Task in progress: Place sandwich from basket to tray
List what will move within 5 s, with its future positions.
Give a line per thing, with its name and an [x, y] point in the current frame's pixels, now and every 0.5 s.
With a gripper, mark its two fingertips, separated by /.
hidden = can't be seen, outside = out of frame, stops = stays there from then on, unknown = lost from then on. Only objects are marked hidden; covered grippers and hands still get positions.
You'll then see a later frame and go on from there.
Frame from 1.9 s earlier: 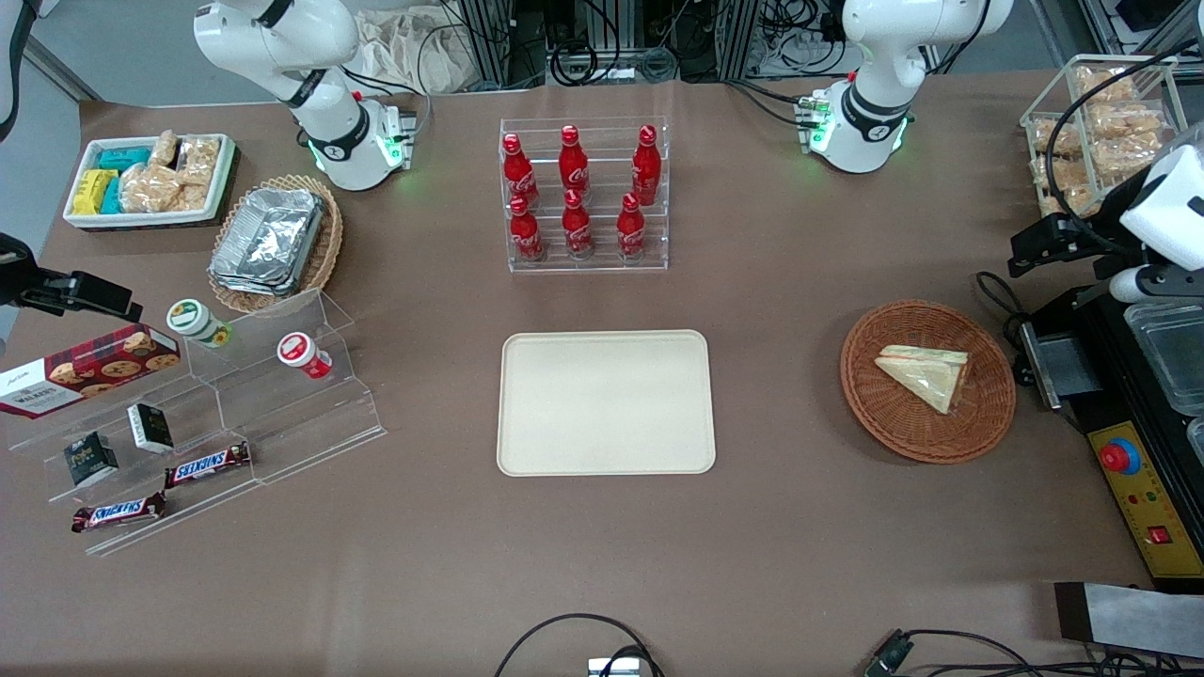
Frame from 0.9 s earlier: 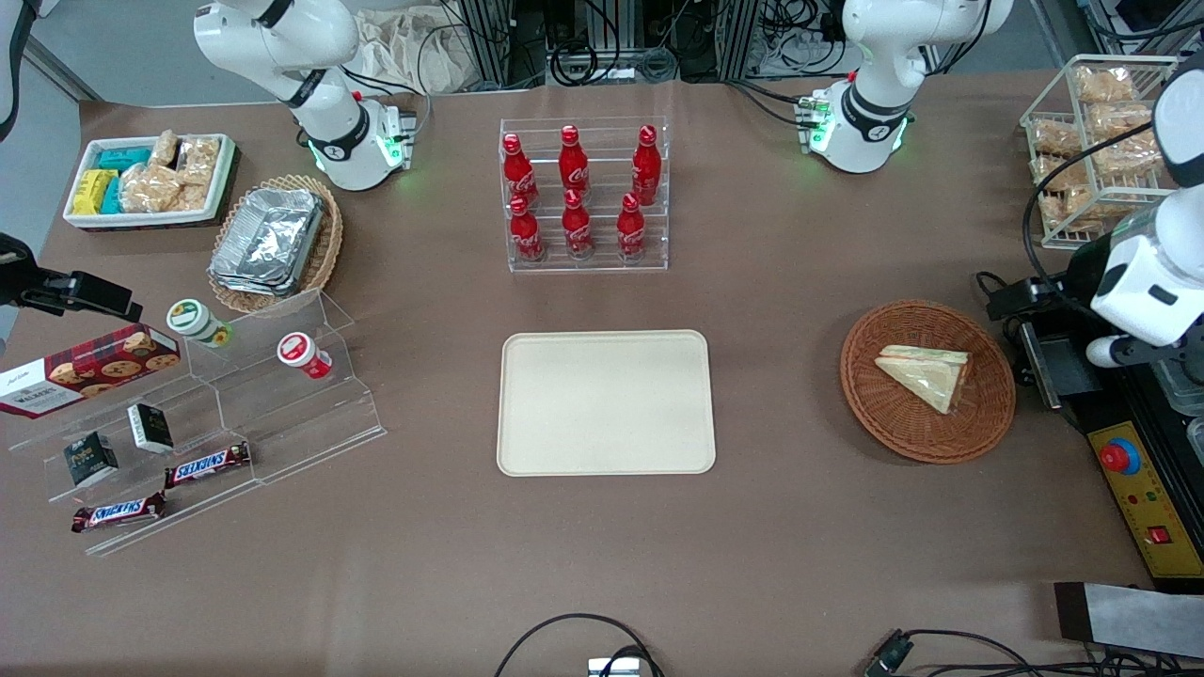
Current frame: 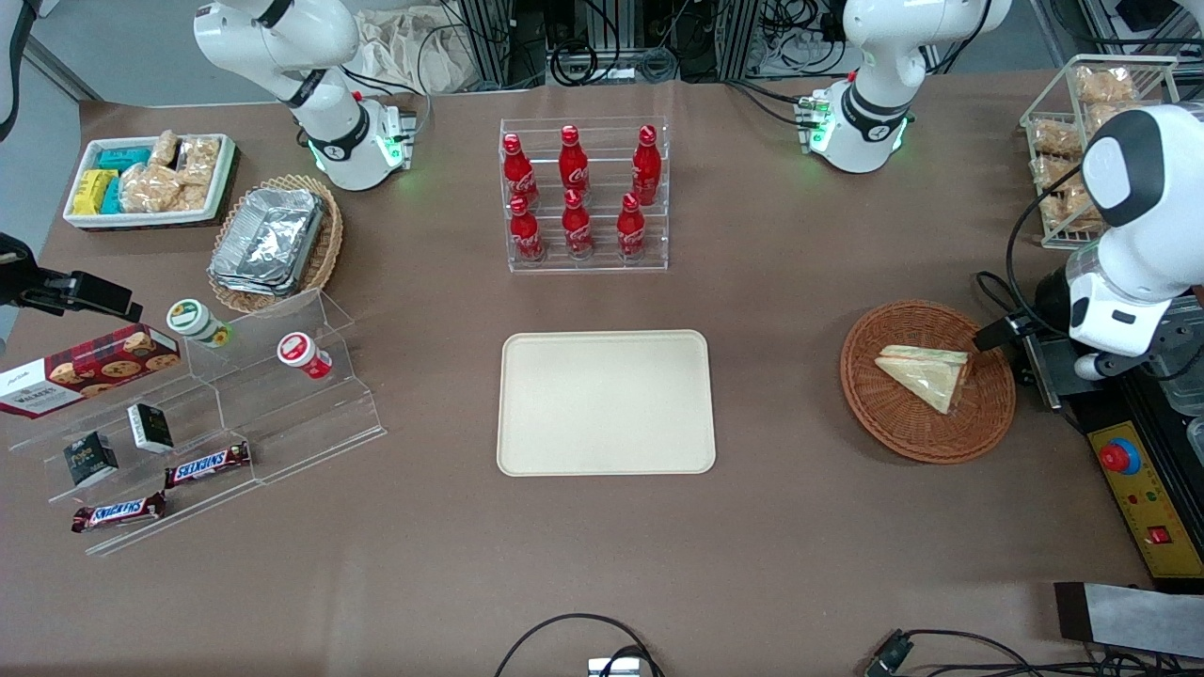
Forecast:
triangular sandwich: [927, 374] [927, 374] [927, 374] [926, 374] [925, 374] [922, 374] [919, 375] [916, 378] [913, 381] [920, 376] [898, 363]
gripper: [978, 345]/[1029, 321] [971, 354]/[1009, 324] [956, 359]/[989, 327] [950, 369]/[981, 338] [944, 379]/[974, 348] [937, 387]/[966, 356] [913, 393]/[941, 363] [914, 391]/[934, 369] [915, 385]/[923, 378] [924, 378]/[934, 373] [908, 359]/[920, 358]

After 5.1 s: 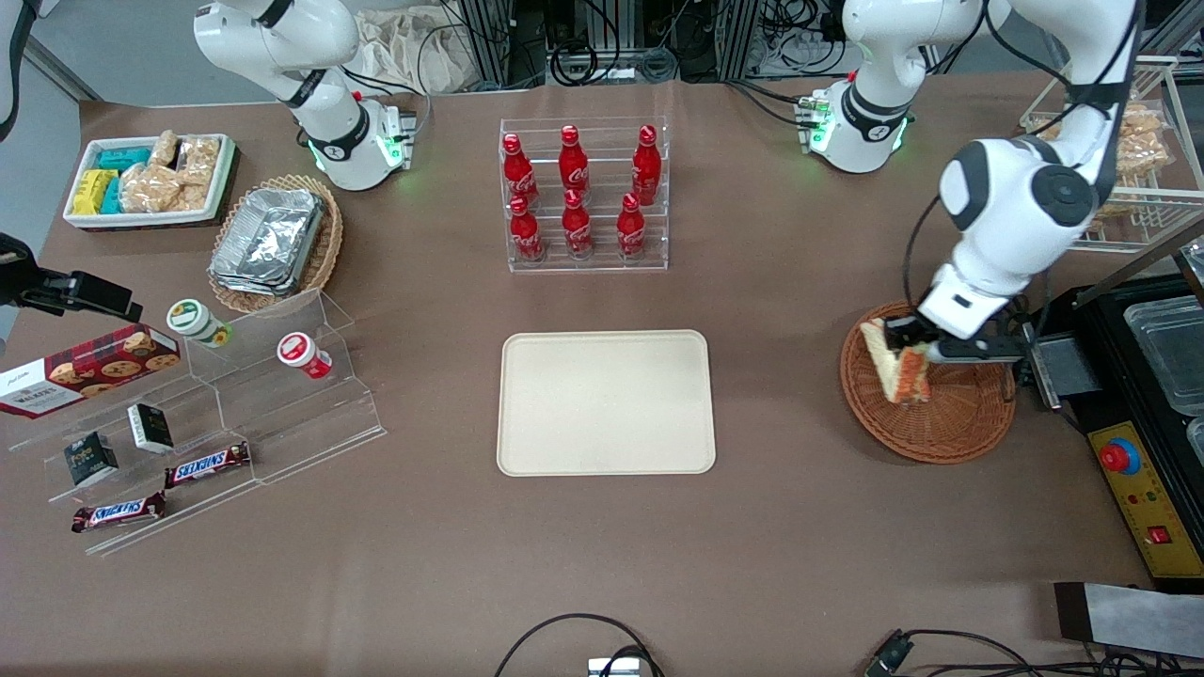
triangular sandwich: [896, 361] [814, 353] [769, 359] [724, 366] [705, 374] [686, 382] [667, 391] stops
gripper: [895, 357]/[906, 356] [810, 341]/[822, 343] [743, 339]/[755, 341] [715, 354]/[726, 356] [682, 368]/[693, 370] [668, 377]/[679, 379] [661, 382]/[672, 384] [658, 382]/[669, 384] [656, 383]/[668, 385] [648, 383]/[671, 388] [642, 384]/[690, 393]

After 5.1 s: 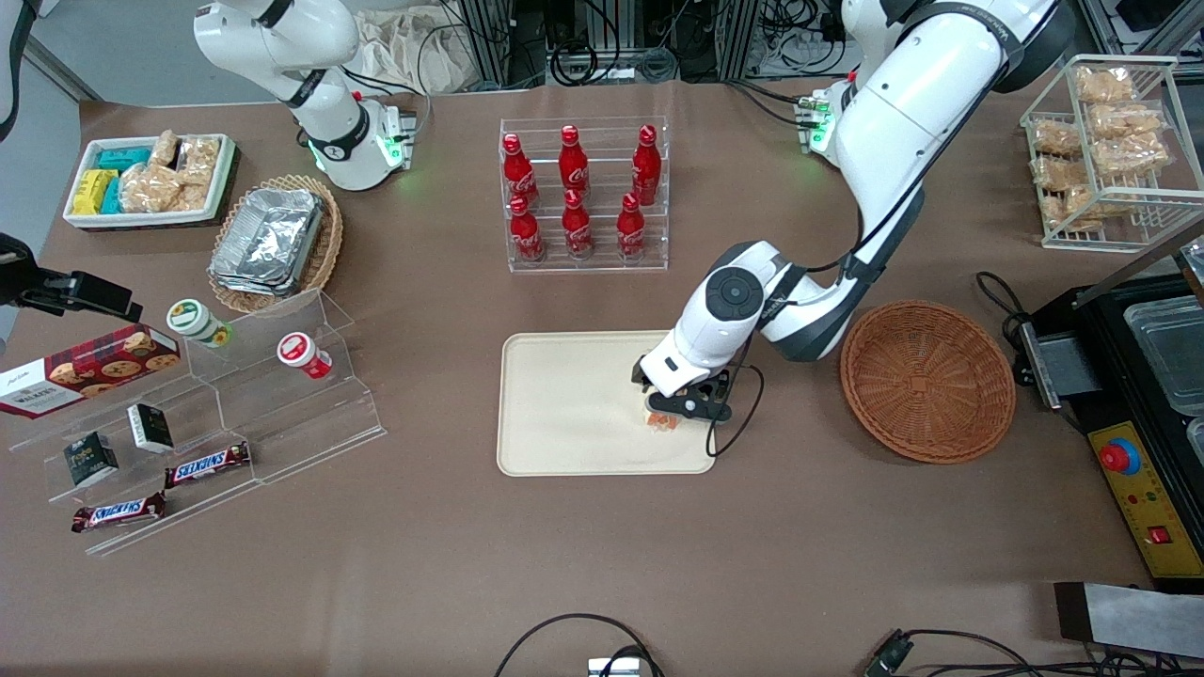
gripper: [645, 389]/[694, 397] [656, 401]/[709, 407] [668, 410]/[725, 410] [729, 420]/[792, 410] [808, 408]/[876, 392] [898, 392]/[974, 378] [937, 378]/[1018, 367] [1017, 354]/[1100, 348] [1045, 309]/[1130, 308] [1043, 269]/[1129, 271] [1035, 245]/[1120, 247]

